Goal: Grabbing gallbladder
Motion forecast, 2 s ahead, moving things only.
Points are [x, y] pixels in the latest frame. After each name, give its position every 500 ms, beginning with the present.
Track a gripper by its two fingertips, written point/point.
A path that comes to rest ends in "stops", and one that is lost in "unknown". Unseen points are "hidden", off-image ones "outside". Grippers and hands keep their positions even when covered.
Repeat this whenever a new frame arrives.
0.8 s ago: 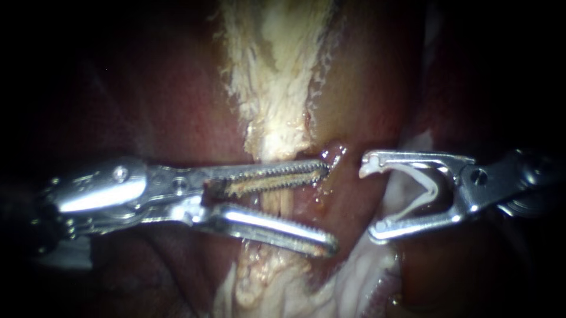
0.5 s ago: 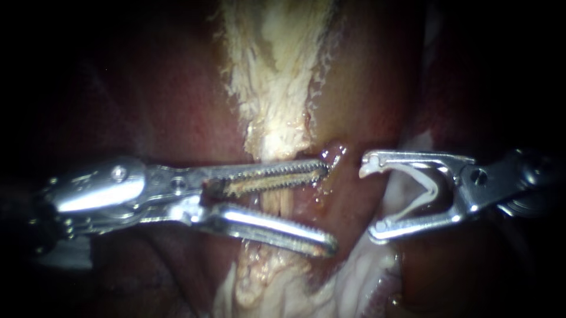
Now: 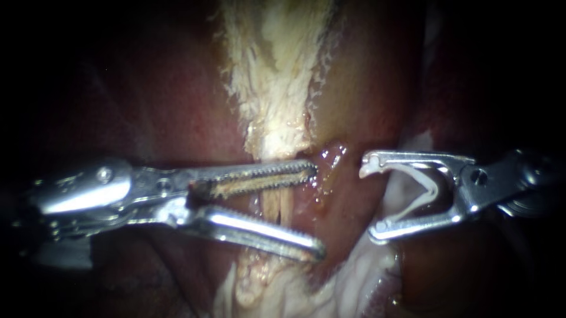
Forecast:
left gripper: [314, 170]/[322, 253] [230, 180]/[241, 265] [243, 148]/[260, 223] [255, 116]/[278, 181] [263, 97]/[289, 155]

